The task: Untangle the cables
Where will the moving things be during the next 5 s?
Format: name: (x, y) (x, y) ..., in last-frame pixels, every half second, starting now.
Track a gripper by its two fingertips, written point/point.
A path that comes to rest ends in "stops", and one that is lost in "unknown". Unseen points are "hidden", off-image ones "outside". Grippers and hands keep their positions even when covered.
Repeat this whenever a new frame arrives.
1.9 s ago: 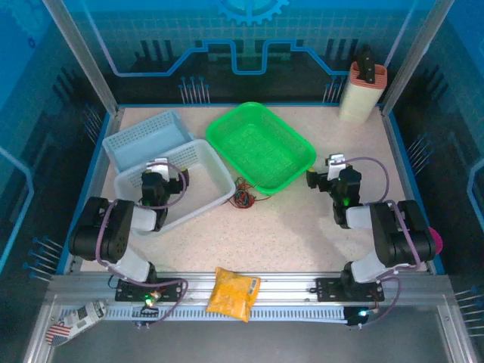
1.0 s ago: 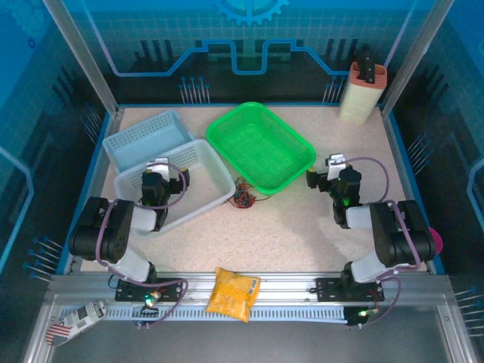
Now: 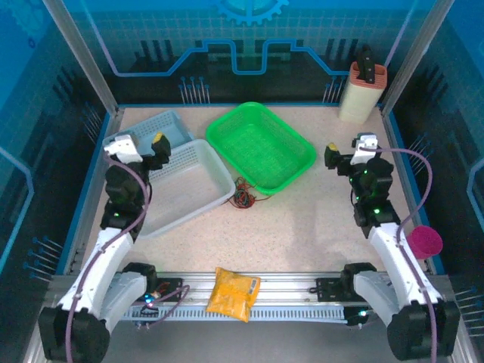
tangled bundle of red and black cables: (243, 197) (243, 197) (243, 197) (245, 199) (256, 209) (269, 214) (271, 205) (274, 196) (274, 192) (279, 191) (280, 187)
thin green cable: (242, 194) (242, 194) (242, 194) (244, 197) (256, 208) (269, 215) (272, 207) (276, 198) (276, 195) (284, 191) (284, 186)
robot's left gripper: (131, 138)/(159, 134) (192, 168)/(211, 171) (201, 183)/(215, 188) (203, 182)/(216, 188) (220, 184)/(233, 195) (243, 188)/(251, 210) (249, 191)/(257, 215) (259, 193)/(269, 213) (268, 186)/(278, 204) (278, 198)/(279, 200) (275, 191)/(275, 192)
robot's right gripper: (333, 144)/(362, 143) (273, 194)/(286, 184) (251, 192)/(262, 188) (250, 183)/(253, 182) (262, 185)/(262, 185) (271, 184)/(271, 184) (274, 169)/(274, 169) (274, 160)/(274, 160) (273, 158)/(273, 157) (275, 151)/(275, 151) (294, 150)/(311, 143)

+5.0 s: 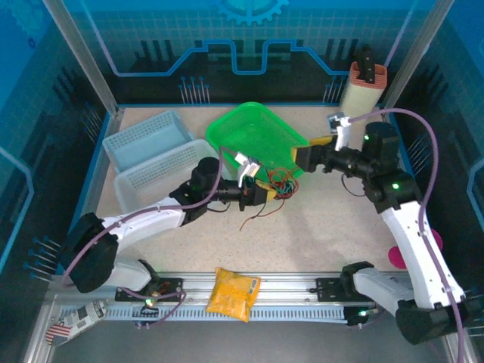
tangled bundle of red and black cables: (280, 187) (276, 171) (277, 167) (277, 167) (278, 173) (276, 179) (275, 180) stops
thin green cable: (284, 186) (280, 172) (280, 169) (279, 169) (279, 177) (277, 183) (274, 185) stops
robot's left gripper: (275, 191)/(275, 192) (270, 177)/(270, 178) (270, 174)/(271, 175) (271, 174)/(271, 174) (268, 181)/(268, 181) (263, 191)/(263, 192) (256, 191)/(256, 192) (259, 188)/(260, 189) (261, 185)/(261, 186) (262, 188)/(263, 189) (264, 189)/(264, 189)
robot's right gripper: (293, 149)/(310, 143) (301, 193)/(312, 185) (279, 193)/(283, 194) (278, 187)/(278, 188) (300, 172)/(300, 172) (307, 165)/(307, 165) (307, 165)/(312, 166) (305, 189)/(312, 182) (284, 191)/(286, 188) (282, 182)/(284, 179) (282, 181)/(283, 179)

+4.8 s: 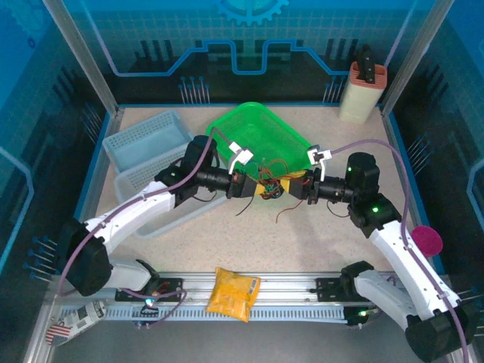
tangled bundle of red and black cables: (272, 184) (276, 181) (278, 177) (275, 166) (268, 153) (268, 154) (274, 161) (273, 164) (272, 167) (271, 170) (271, 174)
thin green cable: (271, 188) (274, 186) (277, 181) (276, 168) (270, 155) (270, 156) (275, 165) (274, 169) (274, 174) (274, 179) (275, 185)
robot's left gripper: (263, 189)/(264, 189) (264, 188)/(265, 189) (270, 179)/(270, 179) (265, 170)/(266, 170) (257, 155)/(258, 155) (257, 159)/(257, 159) (264, 168)/(265, 168) (263, 166)/(264, 166) (257, 161)/(258, 161) (258, 158)/(258, 158) (260, 174)/(260, 175)
robot's right gripper: (282, 181)/(283, 179) (281, 181)/(281, 180) (289, 181)/(289, 180) (292, 195)/(293, 195) (300, 207)/(301, 207) (289, 190)/(296, 184) (281, 176)/(283, 175) (288, 184)/(288, 184) (294, 183)/(294, 183) (300, 186)/(310, 182) (304, 177)/(308, 177)

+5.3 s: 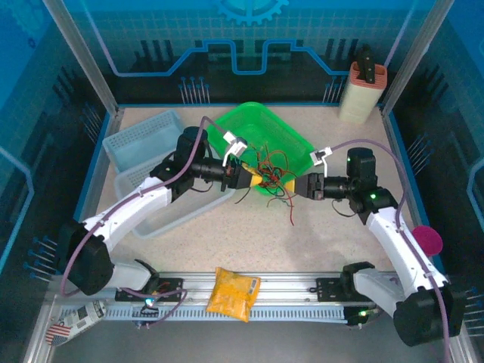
tangled bundle of red and black cables: (272, 177) (275, 180) (275, 179) (278, 185) (278, 185) (276, 181) (274, 179) (275, 179) stops
thin green cable: (278, 192) (282, 197) (281, 188) (283, 186) (284, 186) (282, 181) (281, 178) (282, 180) (284, 182) stops
robot's left gripper: (261, 178)/(261, 179) (265, 181)/(265, 182) (264, 182)/(264, 183) (265, 185)/(265, 186) (265, 188)/(265, 189) (265, 189)/(265, 189) (264, 188)/(264, 189) (267, 183)/(267, 183) (268, 184)/(268, 185) (267, 182)/(267, 182) (268, 179)/(268, 180)
robot's right gripper: (286, 185)/(288, 186) (280, 190)/(280, 190) (287, 188)/(287, 188) (300, 181)/(300, 181) (302, 177)/(302, 177) (305, 166)/(305, 166) (307, 160)/(308, 160) (307, 157)/(318, 158) (312, 174)/(321, 176) (305, 185)/(312, 187) (299, 198)/(305, 197)

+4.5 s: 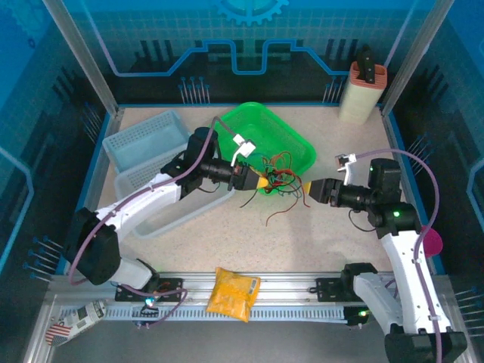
tangled bundle of red and black cables: (278, 180) (278, 180) (278, 180) (276, 182) (268, 183) (266, 184) (259, 183) (253, 183) (255, 188) (264, 198) (269, 203)
thin green cable: (287, 185) (287, 185) (287, 185) (295, 181) (318, 172) (317, 173) (306, 170) (295, 167) (282, 164) (267, 161) (258, 159)
robot's left gripper: (267, 182)/(267, 182) (268, 179)/(268, 180) (268, 180)/(268, 181) (265, 187)/(265, 187) (256, 186)/(256, 187) (251, 183)/(251, 184) (242, 184)/(242, 185) (238, 185)/(238, 186) (238, 185)/(238, 185) (247, 194)/(247, 195) (257, 203)/(257, 204)
robot's right gripper: (305, 186)/(312, 187) (299, 198)/(305, 197) (294, 193)/(296, 191) (309, 183)/(309, 183) (328, 176)/(328, 176) (336, 179)/(336, 179) (345, 173)/(345, 173) (320, 163)/(320, 163) (285, 152)/(293, 155) (300, 150)/(316, 153) (305, 188)/(315, 188)

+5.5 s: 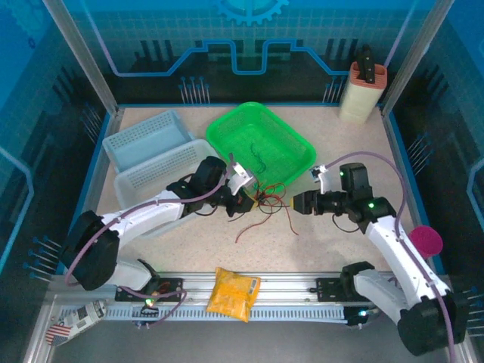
tangled bundle of red and black cables: (268, 203) (268, 203) (275, 206) (276, 212) (277, 210) (278, 209) (278, 209) (278, 209) (276, 212) (277, 216) (277, 208)
robot's left gripper: (256, 203)/(257, 204) (257, 203)/(258, 204) (251, 198)/(257, 208) (241, 194)/(249, 204) (244, 209)/(253, 214) (246, 211)/(259, 209) (251, 210)/(263, 207) (257, 209)/(262, 208) (259, 208)/(260, 208) (265, 206)/(265, 206) (259, 194)/(260, 194)
robot's right gripper: (290, 201)/(298, 200) (283, 206)/(285, 206) (286, 203)/(286, 203) (285, 204)/(286, 204) (285, 202)/(285, 202) (285, 201)/(285, 201) (285, 200)/(285, 200) (285, 200)/(285, 200) (286, 200)/(287, 199) (289, 204)/(289, 204) (305, 205)/(305, 205)

